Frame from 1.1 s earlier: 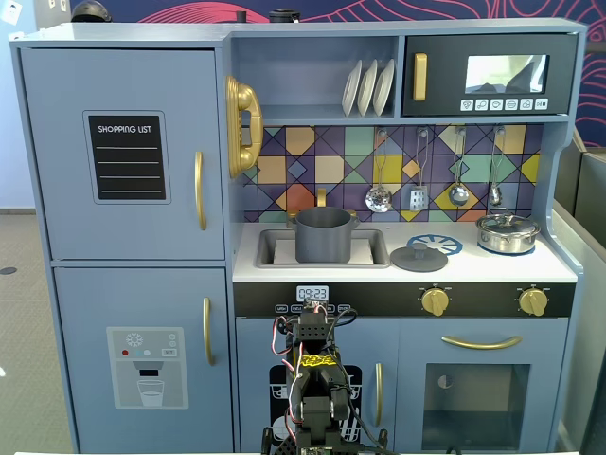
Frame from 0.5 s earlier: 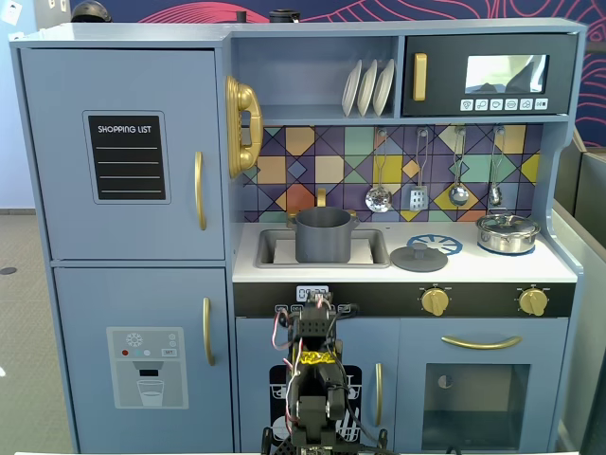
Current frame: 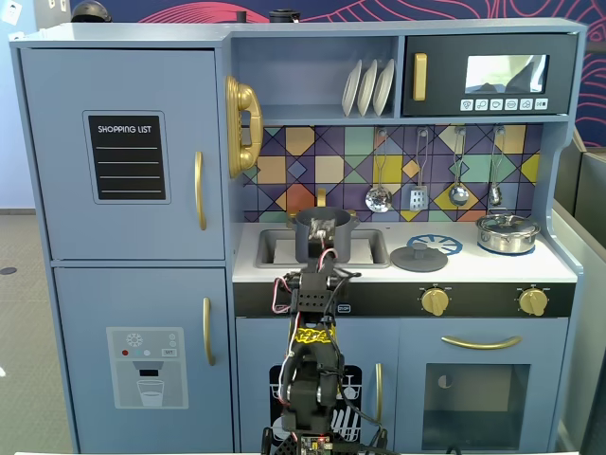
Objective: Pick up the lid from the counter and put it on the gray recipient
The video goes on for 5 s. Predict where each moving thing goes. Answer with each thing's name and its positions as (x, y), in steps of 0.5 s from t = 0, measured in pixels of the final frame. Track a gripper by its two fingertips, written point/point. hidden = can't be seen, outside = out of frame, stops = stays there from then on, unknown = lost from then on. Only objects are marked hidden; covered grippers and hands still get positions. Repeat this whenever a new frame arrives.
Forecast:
gray round lid: (419, 258) (419, 258) (419, 258) (420, 258) (421, 258) (423, 259) (410, 239) (393, 214) (344, 209) (329, 214) (324, 215)
black robot gripper: (318, 265)/(324, 265) (345, 259)/(358, 261) (372, 253)/(392, 256) (387, 251)/(406, 254) (400, 250)/(415, 253) (413, 249)/(423, 251) (402, 229)/(412, 231) (385, 204)/(394, 207) (338, 201)/(347, 202) (323, 206)/(333, 206) (317, 207)/(329, 207)

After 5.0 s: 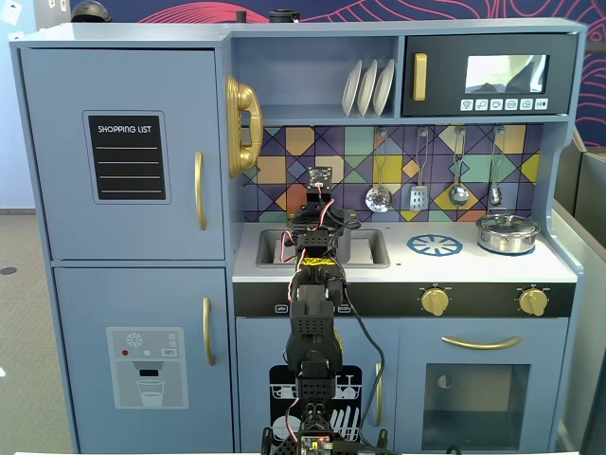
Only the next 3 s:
black robot gripper: (317, 207)/(329, 207) (311, 204)/(329, 206) (305, 201)/(330, 205) (306, 238)/(327, 241) (313, 300)/(322, 301) (312, 326)/(318, 326) (313, 329)/(319, 329)

